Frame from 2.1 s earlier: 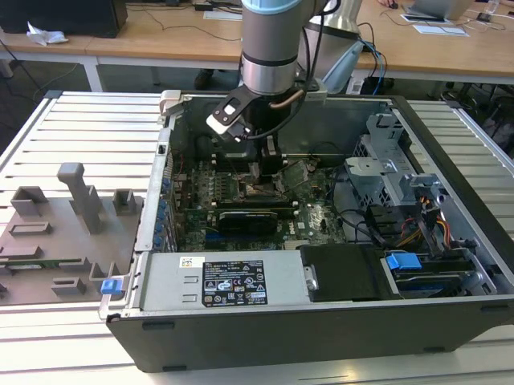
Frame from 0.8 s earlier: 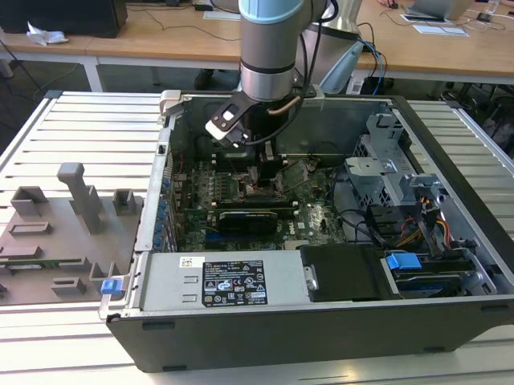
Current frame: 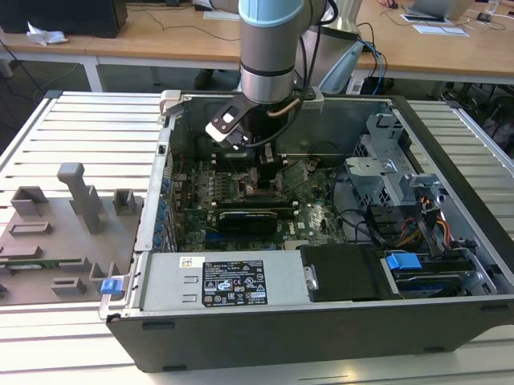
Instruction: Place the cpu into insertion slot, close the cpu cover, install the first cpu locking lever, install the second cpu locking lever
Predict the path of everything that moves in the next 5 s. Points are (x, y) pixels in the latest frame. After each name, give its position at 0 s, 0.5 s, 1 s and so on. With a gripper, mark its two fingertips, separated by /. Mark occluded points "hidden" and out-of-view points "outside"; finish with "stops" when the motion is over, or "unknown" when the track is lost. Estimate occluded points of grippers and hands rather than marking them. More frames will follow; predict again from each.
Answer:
gripper: (263, 187)/(260, 170) (263, 189)/(260, 172) (261, 191)/(259, 175) (260, 193)/(258, 177) (260, 195)/(258, 178) (259, 196)/(257, 180) (260, 196)/(258, 180) (260, 197)/(258, 178) (260, 197)/(257, 178) (261, 191)/(258, 173) (260, 183)/(259, 175)

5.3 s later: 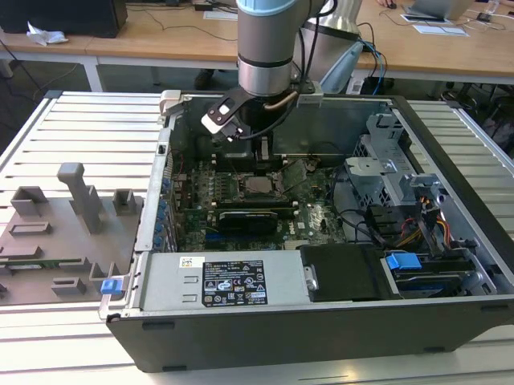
gripper: (260, 175)/(260, 174) (260, 171)/(260, 171) (261, 169)/(261, 169) (261, 165)/(261, 165) (261, 163)/(261, 162) (262, 159)/(262, 159) (262, 155)/(262, 155) (263, 149)/(263, 149) stops

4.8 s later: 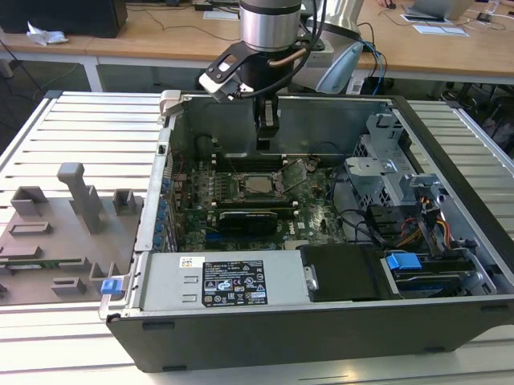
gripper: (263, 149)/(263, 149) (263, 149)/(263, 149) (271, 149)/(271, 149) (283, 149)/(283, 149) (294, 149)/(294, 149) (307, 149)/(306, 149) (315, 149)/(315, 149) (322, 149)/(322, 149) (322, 152)/(322, 152) (321, 155)/(321, 155) (321, 157)/(321, 157)

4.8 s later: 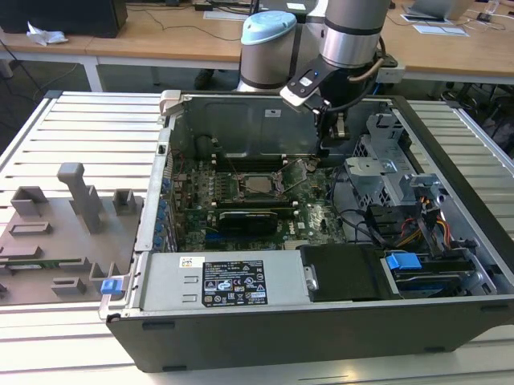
metal CPU socket cover: (293, 176) (293, 176) (293, 176) (293, 176) (293, 176) (293, 176) (293, 176) (292, 175) (289, 173) (284, 172) (280, 171)
gripper: (321, 156)/(321, 156) (320, 158)/(320, 158) (321, 160)/(321, 160) (319, 162)/(319, 161) (318, 165)/(318, 165) (317, 170)/(317, 169) (316, 172)/(316, 172) (311, 172)/(311, 172) (306, 172)/(305, 172) (298, 172)/(298, 172) (292, 172)/(291, 172)

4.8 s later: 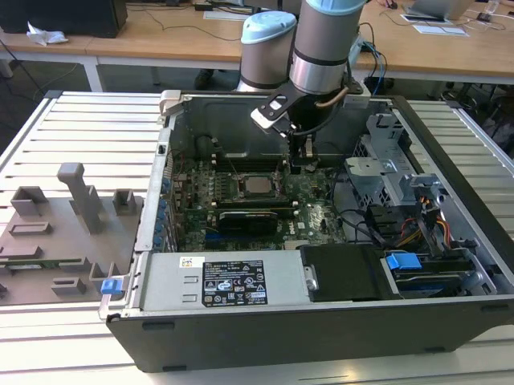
metal CPU socket cover: (281, 171) (278, 171) (272, 174) (262, 183) stops
gripper: (293, 172)/(293, 172) (289, 172)/(289, 172) (284, 173)/(284, 172) (280, 173)/(280, 172) (276, 173)/(276, 173) (272, 173)/(272, 173) (267, 173)/(267, 173) (262, 174)/(262, 173) (256, 174)/(256, 174) (249, 176)/(249, 176) (246, 180)/(246, 179)

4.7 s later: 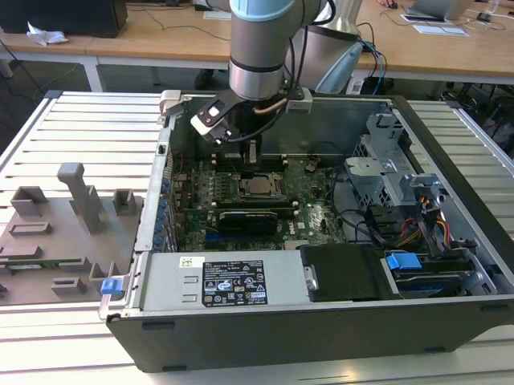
gripper: (247, 177)/(247, 177) (246, 181)/(246, 181) (243, 185)/(243, 185) (243, 186)/(243, 186) (250, 186)/(250, 185) (260, 184)/(260, 184) (264, 179)/(264, 179) (264, 173)/(264, 173) (265, 167)/(265, 167) (266, 160)/(266, 160) (266, 157)/(266, 157)

